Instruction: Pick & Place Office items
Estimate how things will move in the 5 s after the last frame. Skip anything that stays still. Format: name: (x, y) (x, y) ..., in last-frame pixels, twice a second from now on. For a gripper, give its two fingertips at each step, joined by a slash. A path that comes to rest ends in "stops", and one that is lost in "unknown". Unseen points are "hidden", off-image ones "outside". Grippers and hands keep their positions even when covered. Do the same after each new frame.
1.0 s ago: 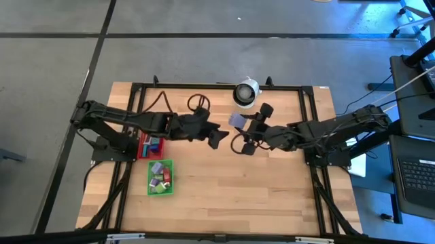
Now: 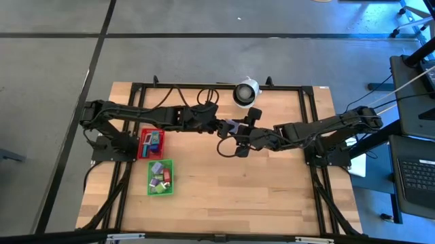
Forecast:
large lavender box: (232, 126) hidden hidden hidden hidden hidden hidden hidden hidden (159, 178) (159, 178)
robot's left gripper: (228, 123)/(234, 126) (229, 125)/(233, 126) (220, 128)/(224, 130) (180, 158)/(184, 161) (158, 173)/(163, 175) (155, 171)/(162, 174) (158, 174)/(165, 179) (154, 166)/(161, 171) (155, 173)/(160, 180) (164, 145)/(167, 154) (167, 136)/(167, 145)
robot's right gripper: (229, 131)/(233, 121) (228, 133)/(233, 119) (245, 145)/(248, 127) (267, 135)/(273, 119) (267, 133)/(274, 116) (267, 133)/(274, 117) (267, 130)/(275, 115) (269, 130)/(273, 113) (272, 147)/(275, 130) (282, 140)/(283, 122) (283, 143)/(282, 127)

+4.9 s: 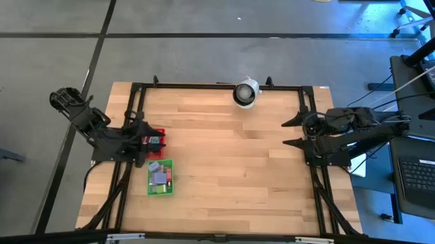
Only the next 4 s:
robot's left gripper: (166, 136)/(166, 145) (167, 135)/(166, 144) (170, 135)/(167, 144) (176, 133)/(172, 142) (170, 125)/(167, 132) (169, 118)/(168, 125) (169, 119)/(168, 127) (174, 118)/(176, 123) (174, 118)/(176, 123)
robot's right gripper: (282, 142)/(282, 126) (295, 139)/(292, 125) (286, 142)/(283, 128) (280, 144)/(277, 130) (275, 146)/(273, 134) stops

